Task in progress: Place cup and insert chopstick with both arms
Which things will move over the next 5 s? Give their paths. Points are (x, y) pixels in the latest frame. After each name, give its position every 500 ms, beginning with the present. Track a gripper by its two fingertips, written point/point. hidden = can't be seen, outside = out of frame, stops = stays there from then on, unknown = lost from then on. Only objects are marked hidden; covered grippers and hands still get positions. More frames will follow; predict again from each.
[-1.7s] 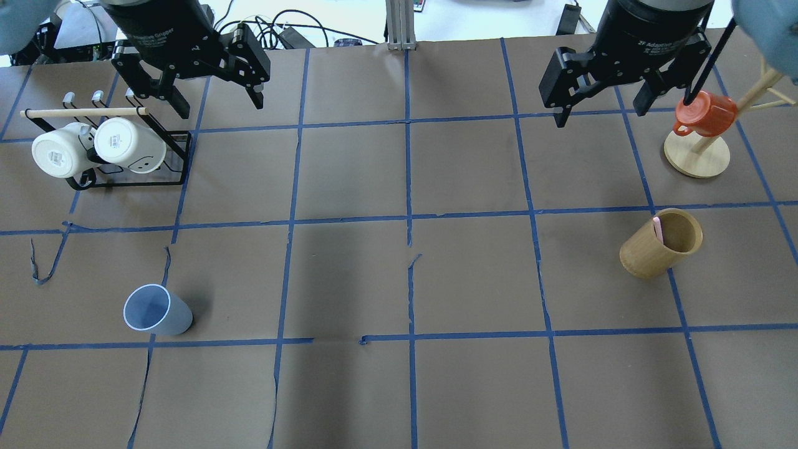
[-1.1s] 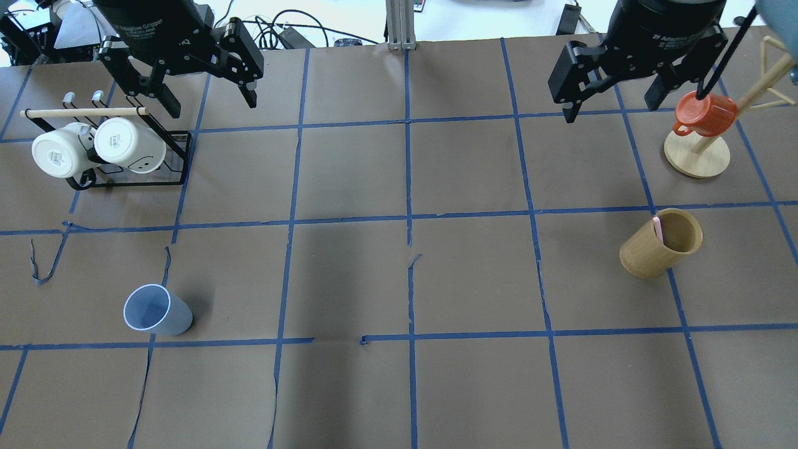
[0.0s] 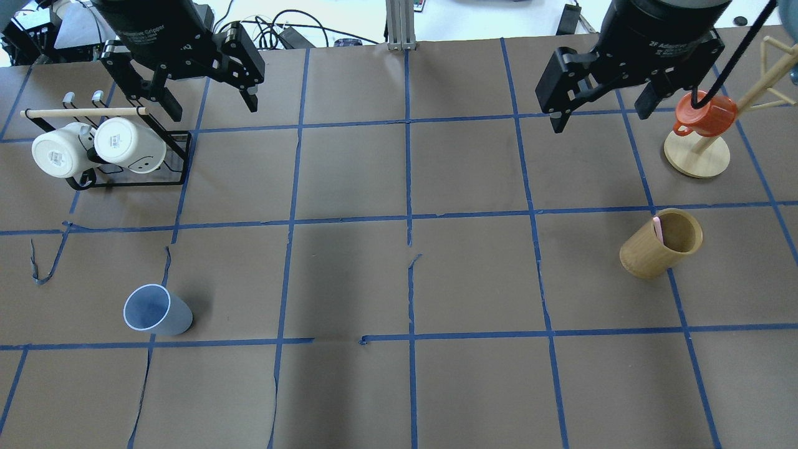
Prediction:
robot's left gripper: (183, 117)/(252, 108) (184, 119)/(253, 110) (188, 127)/(256, 119) (187, 131)/(255, 122) (185, 131)/(253, 122) (184, 132)/(252, 123) (178, 131)/(247, 124) (169, 166)/(233, 163) (151, 248)/(205, 248) (150, 297)/(197, 300) (159, 310)/(187, 309)
robot's right gripper: (558, 124)/(636, 113) (563, 111)/(642, 99) (564, 109)/(642, 98) (586, 105)/(663, 103) (571, 114)/(645, 111) (569, 114)/(642, 109) (568, 116)/(641, 111) (573, 125)/(643, 121) (614, 167)/(681, 165) (631, 203)/(696, 197) (639, 221)/(696, 202)

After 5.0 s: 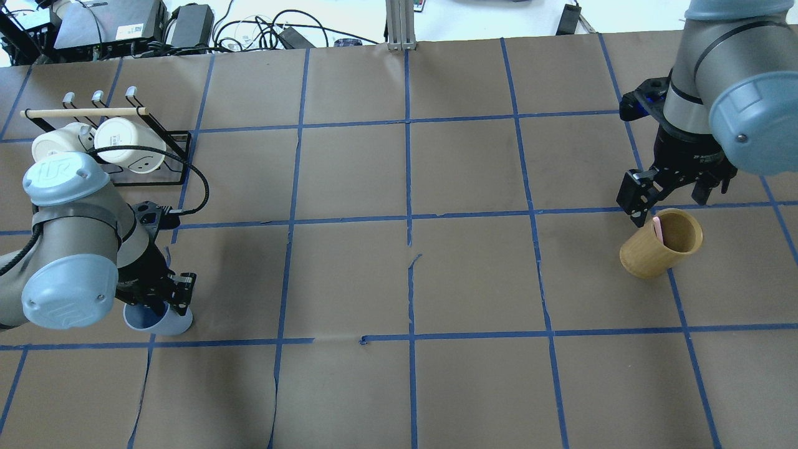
light blue cup: (157, 309) (156, 293) (231, 243) (322, 213) (379, 216) (399, 212) (405, 209) stops
pink chopstick: (660, 242) (660, 242) (660, 242) (660, 242) (660, 242) (660, 242) (661, 241) (665, 231) (679, 207) (666, 179) (594, 163)
robot's left gripper: (159, 310)/(187, 309) (172, 290)/(175, 290) (235, 224)/(238, 223) (346, 203)/(348, 202) (405, 201)/(408, 200) (416, 203)/(418, 203) (404, 190)/(435, 179) (338, 175)/(392, 164) (239, 179)/(303, 176) (192, 183)/(261, 181) (203, 166)/(266, 166)
robot's right gripper: (639, 221)/(696, 202) (628, 227)/(671, 198) (639, 227)/(665, 188) (647, 231)/(659, 191) (650, 225)/(654, 205) (653, 221)/(656, 209) (655, 216)/(656, 211) (661, 200)/(662, 195) (674, 174)/(675, 170) (685, 131)/(687, 125) (616, 115)/(619, 111)

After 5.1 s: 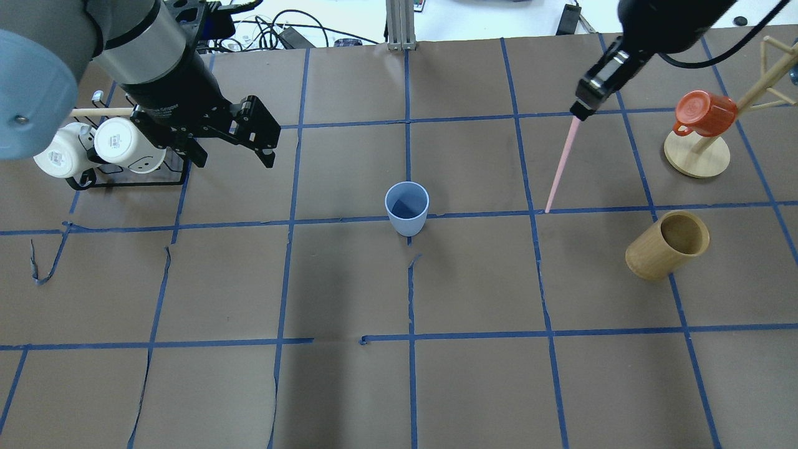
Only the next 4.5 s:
pink chopstick: (562, 161) (448, 175) (413, 172) (412, 178) (411, 183) (410, 187) (419, 190) (428, 193) stops
robot's right gripper: (579, 115)/(583, 111) (447, 135)/(452, 132) (418, 132)/(423, 129) (415, 138)/(420, 136) (414, 148)/(419, 145) (412, 149)/(418, 146) (395, 140)/(434, 123) (417, 107)/(471, 86) (545, 101)/(613, 83) (588, 103)/(660, 86)

